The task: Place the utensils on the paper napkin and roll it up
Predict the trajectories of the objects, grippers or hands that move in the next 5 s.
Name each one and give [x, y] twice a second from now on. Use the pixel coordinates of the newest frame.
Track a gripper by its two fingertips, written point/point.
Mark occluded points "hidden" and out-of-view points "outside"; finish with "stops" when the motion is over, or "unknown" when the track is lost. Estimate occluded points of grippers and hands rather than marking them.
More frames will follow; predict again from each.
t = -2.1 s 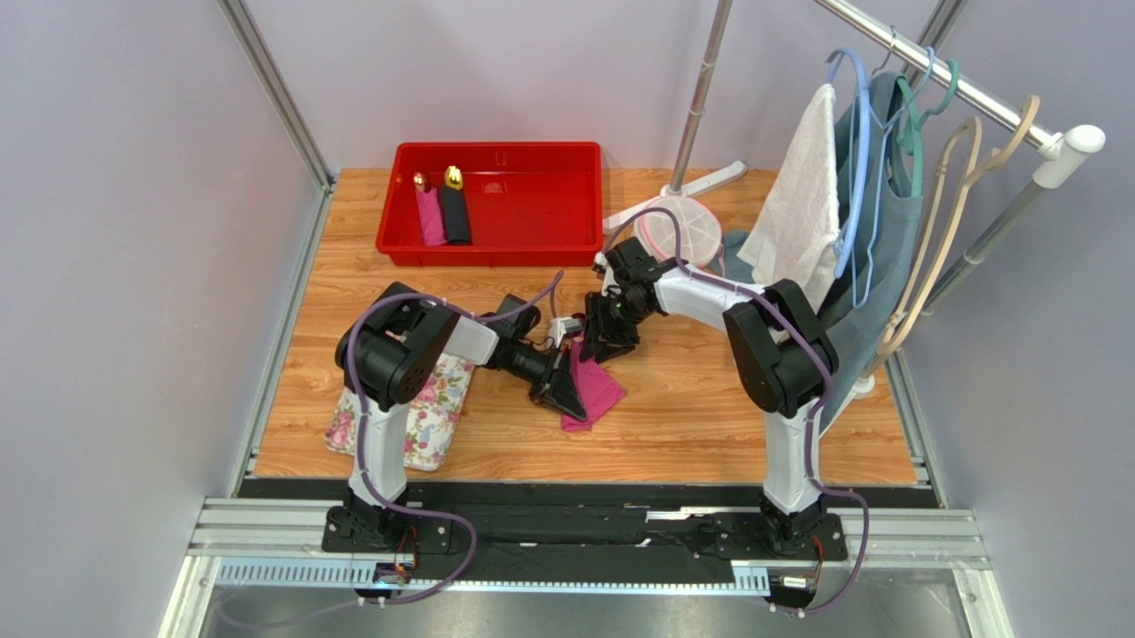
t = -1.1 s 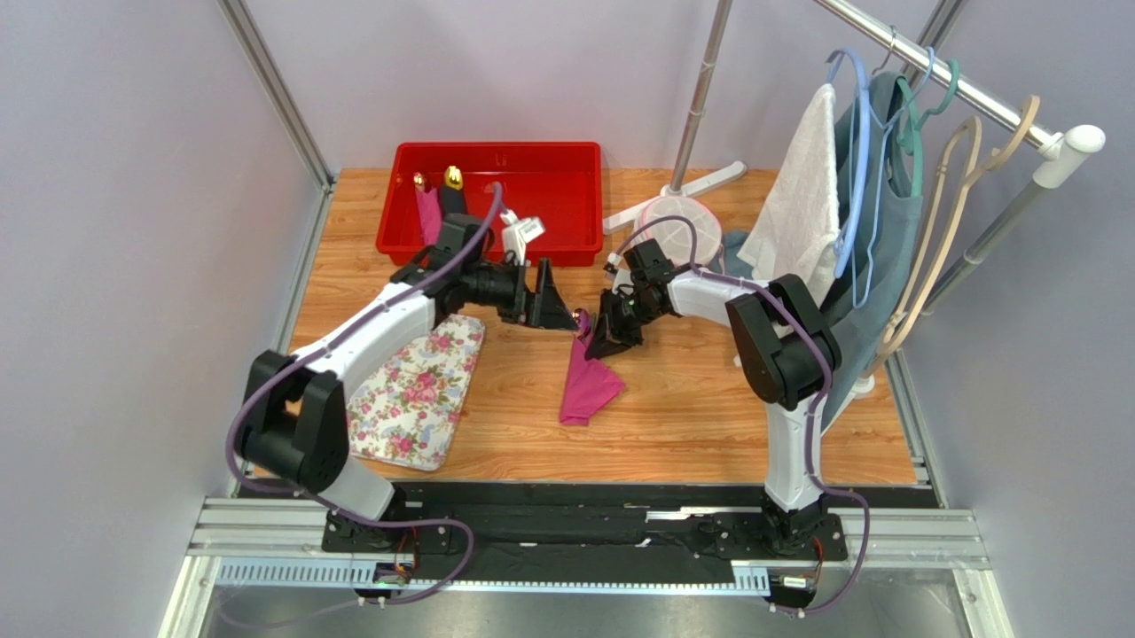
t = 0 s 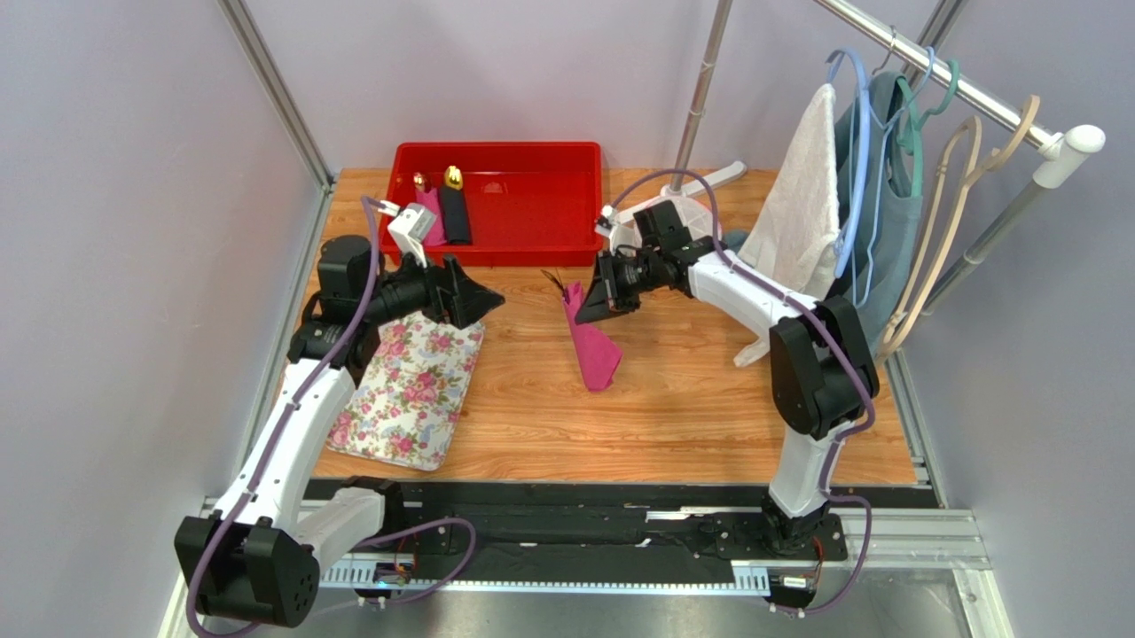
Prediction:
pink paper napkin: [592, 346] [580, 330] [569, 345] [562, 361] [559, 371] [559, 376] [555, 377] [553, 375] [553, 368] [552, 363] [548, 358]
dark metallic spoon: [575, 323] [561, 307] [547, 322] [537, 338] [534, 348] [532, 353] [527, 354] [523, 353] [524, 346] stops
dark metallic knife: [578, 324] [564, 308] [553, 322] [544, 338] [539, 346] [537, 353] [534, 354] [530, 353] [531, 346] stops
robot's left gripper: [473, 284]/[502, 296] [487, 307]/[504, 335] [519, 322]/[523, 360] [539, 335]/[537, 376] [544, 338]/[540, 377] [549, 343]/[545, 373] [549, 359]/[548, 364] [544, 366]/[544, 366] [547, 347]/[547, 347] stops
robot's right gripper: [577, 320]/[577, 320] [566, 298]/[566, 298] [553, 319]/[553, 319] [546, 339]/[546, 339] [541, 349]/[541, 349] [537, 355]/[537, 355] [537, 350]/[537, 350] [559, 339]/[571, 305] [596, 377]/[603, 341] [595, 362]/[595, 362] [571, 346]/[571, 346]

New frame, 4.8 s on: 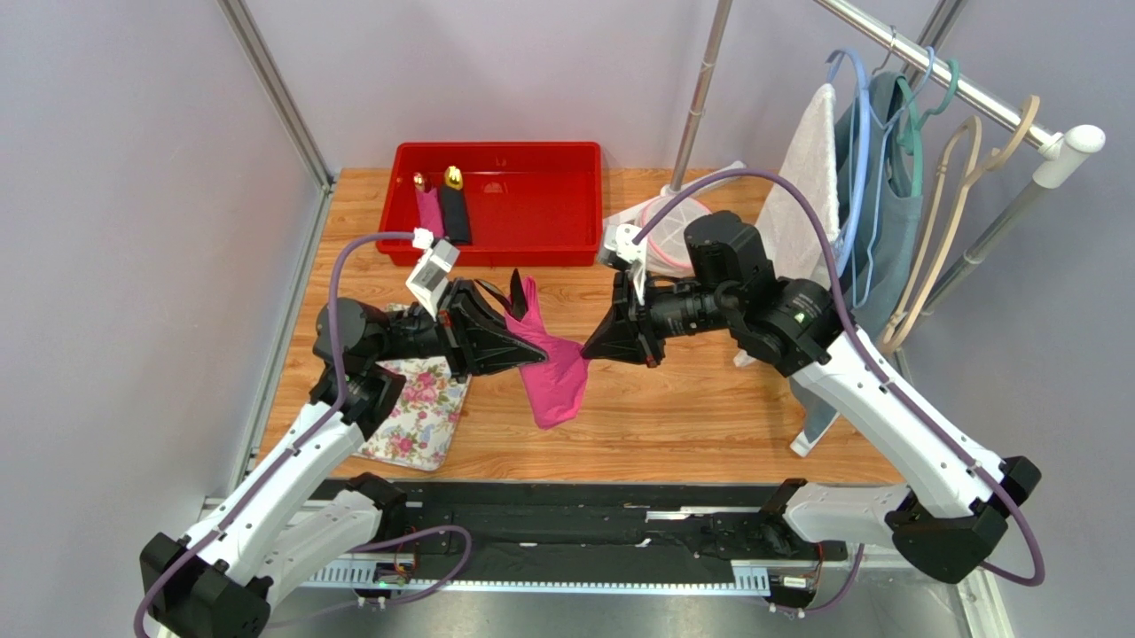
pink paper napkin: [550, 362] [545, 353] [553, 337] [559, 323] [553, 321] [549, 318] [546, 321] [542, 319] [540, 312] [537, 307] [536, 302]
dark metallic spoon: [525, 344] [528, 337] [527, 319] [528, 302] [528, 298] [527, 299] [527, 303] [526, 300] [525, 293] [523, 286] [521, 281]
dark metallic knife: [534, 344] [537, 337] [536, 317] [537, 298] [537, 294] [537, 296] [536, 300] [536, 298] [536, 291] [533, 285] [532, 281]
robot's left gripper: [548, 350]/[548, 350] [554, 346]/[554, 346] [555, 332]/[555, 332] [550, 302]/[550, 302] [551, 298]/[551, 298] [554, 300]/[554, 300] [553, 305]/[553, 305] [551, 304]/[551, 309] [539, 288]/[544, 303] [548, 294]/[548, 306] [548, 299]/[548, 299]
robot's right gripper: [584, 352]/[584, 352] [549, 354]/[549, 354] [553, 348]/[555, 340] [611, 308]/[624, 290] [564, 332]/[577, 311] [545, 345]/[555, 325] [538, 353]/[540, 343] [536, 349]/[536, 348] [535, 338]/[535, 337] [532, 334]/[532, 333] [529, 330]/[530, 330]

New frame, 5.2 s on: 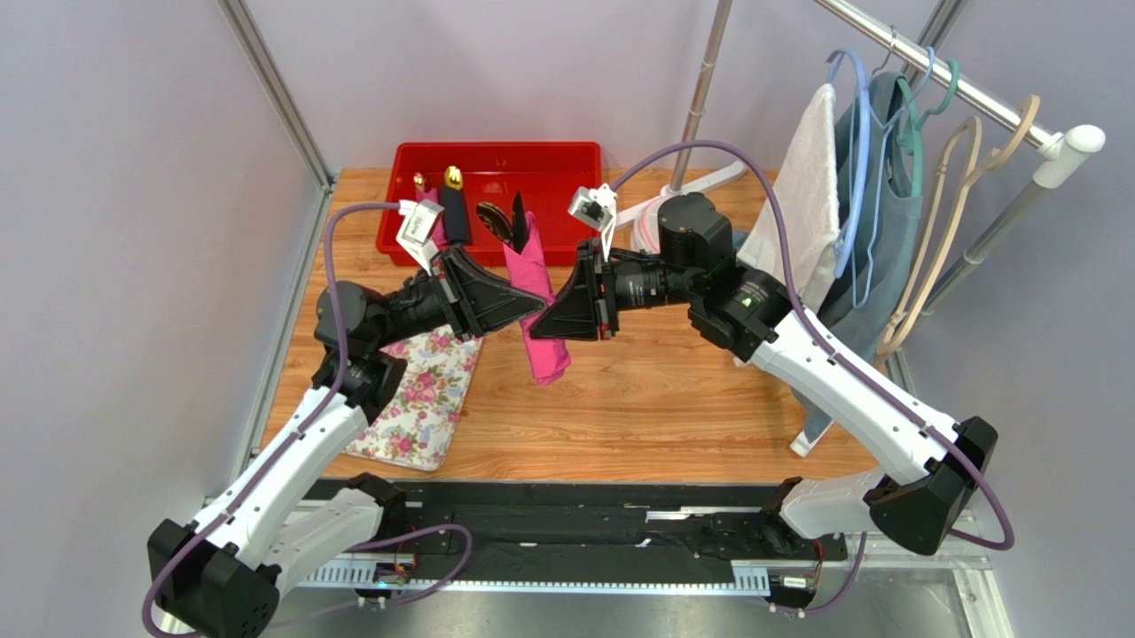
pink paper napkin: [536, 301] [537, 298] [537, 292] [536, 287] [537, 287] [536, 285] [535, 277] [532, 268] [530, 270] [530, 273] [520, 243]
dark metallic spoon: [521, 280] [525, 276] [525, 268] [523, 264] [523, 264] [521, 262] [521, 256] [519, 246] [516, 248] [518, 250] [509, 218]
dark metallic knife: [532, 280] [536, 276] [536, 268] [534, 264] [534, 264] [532, 262] [532, 254] [530, 246] [529, 248] [530, 250] [520, 218]
robot's left gripper: [547, 299]/[547, 299] [547, 293]/[547, 293] [547, 286]/[547, 286] [545, 280]/[545, 280] [545, 279]/[545, 279] [545, 278]/[545, 278] [529, 270]/[532, 276] [536, 279]/[537, 285] [539, 277]/[538, 280] [540, 272]/[540, 273] [531, 250]/[531, 250]
robot's right gripper: [529, 331]/[530, 329] [529, 339]/[534, 322] [539, 356]/[542, 343] [541, 372]/[546, 351] [550, 330]/[557, 309] [534, 312]/[534, 312] [535, 305]/[535, 305] [529, 296]/[529, 295] [527, 298]/[527, 297] [527, 300]/[528, 300] [533, 293]/[545, 279]

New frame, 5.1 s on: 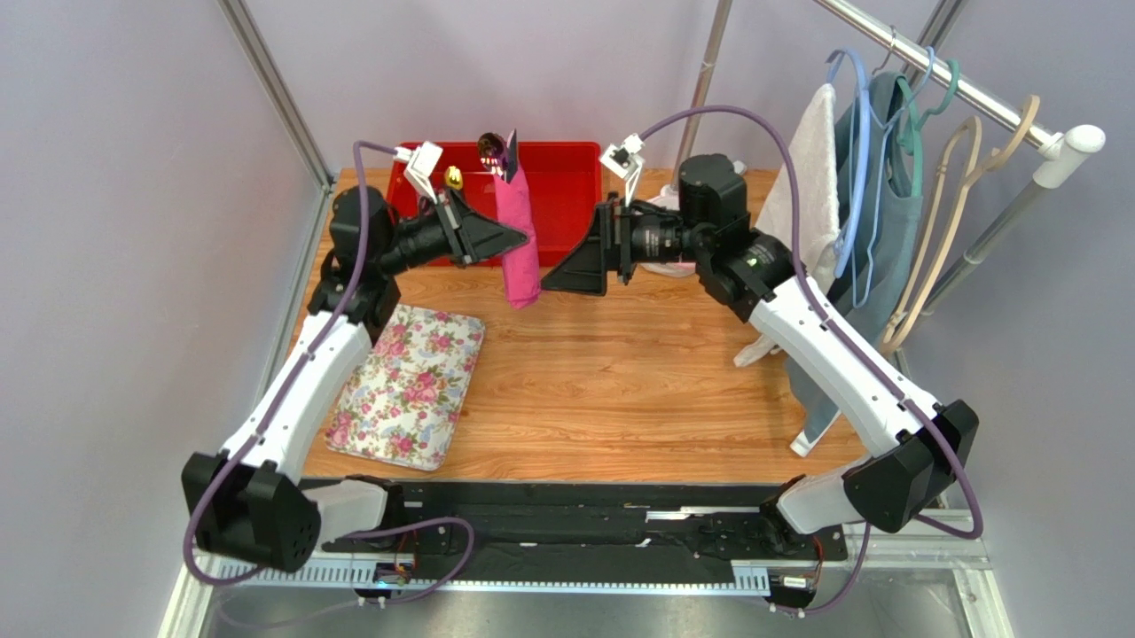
pink paper napkin: [518, 237] [504, 188] [481, 193] [478, 207] stops
dark metallic spoon: [507, 213] [500, 165] [478, 173] [474, 191] [477, 195] stops
dark metallic knife: [518, 213] [505, 169] [483, 177] [480, 194] [482, 199] stops
robot's left gripper: [525, 235]/[525, 235] [508, 184]/[508, 184] [483, 192]/[483, 192] [484, 212]/[484, 212] [485, 209]/[485, 209] [484, 213]/[484, 213] [483, 219]/[485, 218] [479, 221]/[486, 217] [477, 221]/[490, 216] [466, 217]/[483, 211] [450, 188]/[479, 185]
robot's right gripper: [543, 280]/[559, 264] [563, 269]/[585, 258] stops

